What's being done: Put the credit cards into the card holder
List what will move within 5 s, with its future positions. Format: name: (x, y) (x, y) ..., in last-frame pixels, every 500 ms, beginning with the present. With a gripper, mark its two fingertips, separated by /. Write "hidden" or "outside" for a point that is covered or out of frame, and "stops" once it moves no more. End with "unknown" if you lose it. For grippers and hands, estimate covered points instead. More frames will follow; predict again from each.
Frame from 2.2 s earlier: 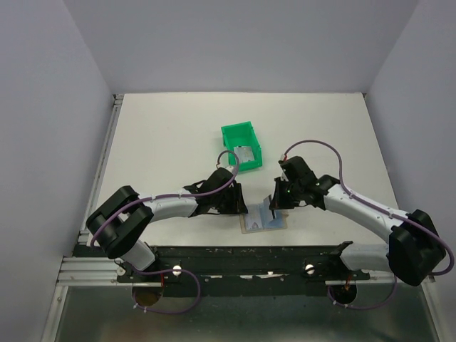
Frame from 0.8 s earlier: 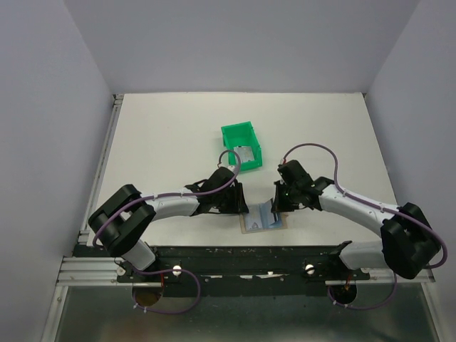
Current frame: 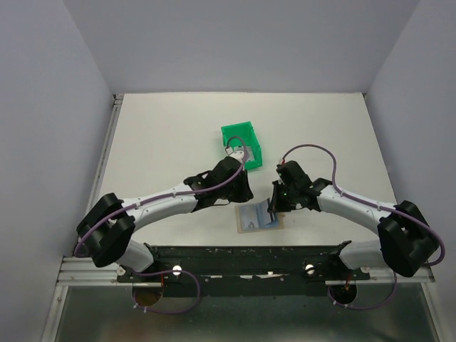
grey credit card with black stripe: (270, 210) (270, 210) (269, 210) (274, 211) (280, 212) (281, 213) (277, 216) (277, 216) (281, 214) (279, 214) (277, 215)
robot's left gripper: (252, 196)/(252, 196) (262, 209)/(262, 209) (261, 213)/(261, 213) stops
robot's right gripper: (269, 210)/(269, 210) (269, 210)/(269, 210) (268, 210)/(268, 210) (271, 211)/(271, 211) (279, 211)/(279, 211) (280, 213)/(280, 213) (276, 216)/(276, 216) (274, 216)/(274, 216) (281, 212)/(281, 212) (278, 213)/(278, 213) (278, 216)/(278, 216)

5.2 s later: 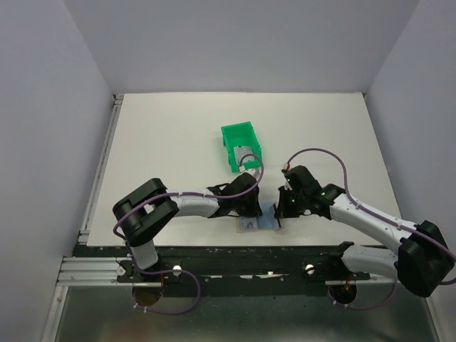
tan card holder with blue sleeves: (259, 217) (259, 217) (259, 217) (258, 218) (256, 218) (254, 218) (252, 216) stops
grey credit card with black stripe: (276, 216) (275, 217) (276, 218) (274, 219) (271, 220) (268, 220) (264, 218) (259, 217) (253, 215) (254, 210) (257, 207)
robot's left gripper: (261, 214)/(261, 214) (261, 213)/(261, 213) (261, 213)/(261, 213) (261, 213)/(261, 213) (260, 213)/(260, 213) (256, 211)/(256, 211) (256, 198)/(256, 198) (246, 197)/(246, 197) (236, 194)/(236, 194) (232, 199)/(232, 199) (222, 207)/(222, 207)
robot's right gripper: (275, 216)/(275, 216) (269, 216)/(269, 216) (275, 218)/(275, 218) (278, 220)/(278, 220) (272, 220)/(272, 220) (268, 218)/(268, 218) (265, 217)/(265, 217) (258, 217)/(258, 217) (252, 213)/(252, 213) (254, 208)/(254, 208) (263, 207)/(263, 207)

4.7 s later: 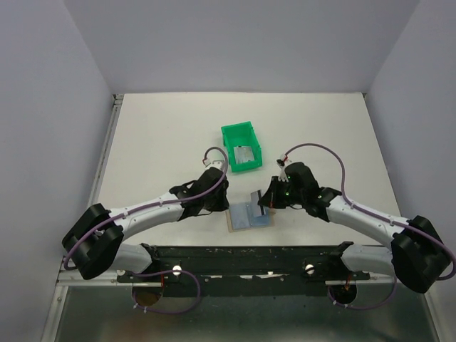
grey credit card with black stripe: (258, 203) (257, 209) (256, 214) (254, 214) (252, 213) stops
robot's left gripper: (228, 204)/(228, 204) (224, 206)/(224, 206) (223, 211)/(223, 211) (225, 212)/(225, 212) (225, 214)/(225, 214) stops
robot's right gripper: (259, 203)/(259, 203) (261, 211)/(261, 211) (256, 213)/(256, 213) (254, 211)/(254, 211) (253, 211)/(253, 211) (250, 211)/(250, 211) (255, 207)/(255, 207) (256, 208)/(256, 208) (254, 209)/(254, 209) stops

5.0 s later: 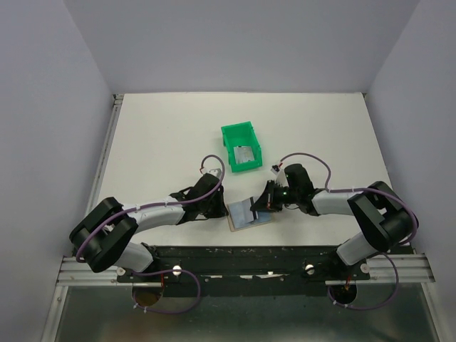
tan card holder with blue sleeves: (249, 213) (250, 214) (251, 216) (252, 217) (251, 218) (252, 217) (257, 217) (262, 217) stops
robot's left gripper: (228, 213)/(228, 213) (229, 212)/(229, 212) (230, 212)/(230, 212) (230, 212)/(230, 212) (230, 212)/(230, 212) (230, 212)/(230, 212) (231, 212)/(231, 212) (235, 216)/(235, 216) (241, 220)/(241, 220) stops
robot's right gripper: (251, 209)/(251, 209) (253, 213)/(253, 213) (253, 214)/(253, 214) (252, 214)/(252, 214) (247, 216)/(247, 216) (244, 214)/(248, 216) (251, 213)/(257, 214) (254, 215)/(259, 216) (251, 214)/(257, 215) (255, 205)/(261, 206) (270, 201)/(281, 200)

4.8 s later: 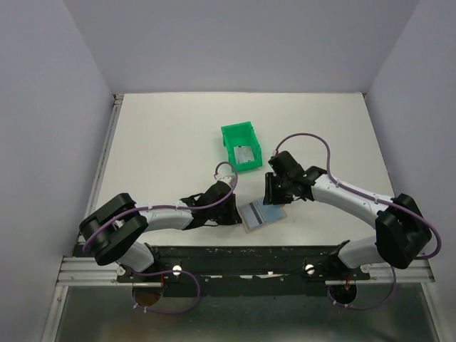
robot's left gripper: (242, 221)/(242, 221) (241, 221)/(241, 221) (241, 221)/(241, 221) (241, 221)/(241, 221) (248, 216)/(248, 216) (245, 219)/(245, 219) (230, 218)/(230, 218) (227, 219)/(227, 219) (231, 207)/(231, 207) (237, 198)/(237, 198) (248, 206)/(248, 206)
robot's right gripper: (265, 202)/(273, 202) (274, 200)/(288, 198) (281, 201)/(287, 200) (285, 197)/(285, 197) (276, 194)/(276, 194) (252, 207)/(252, 207) (240, 214)/(240, 214) (232, 210)/(239, 209) (254, 196)/(254, 196) (253, 213)/(253, 213) (255, 203)/(257, 203)

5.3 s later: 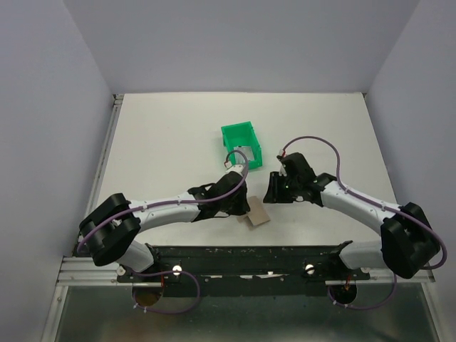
tan card holder with blue sleeves: (254, 212) (254, 212) (255, 212) (262, 204) (277, 200) (282, 211) (274, 217) (269, 219) stops
robot's left gripper: (249, 209)/(249, 209) (243, 217)/(243, 217) (245, 218)/(245, 218) (245, 218)/(245, 218) (237, 202)/(239, 202) (230, 208)/(232, 208) (225, 213)/(228, 213) (235, 202)/(238, 203) (258, 205)/(259, 206) (265, 212)/(266, 212) (264, 216)/(264, 216)
robot's right gripper: (264, 200)/(271, 201) (260, 207)/(268, 208) (255, 210)/(262, 211) (259, 210)/(259, 210) (290, 192)/(290, 192) (285, 209)/(286, 209) (258, 216)/(266, 213) (287, 196)/(293, 196) (289, 207)/(293, 208) (286, 209)/(291, 210) (276, 210)/(280, 210)

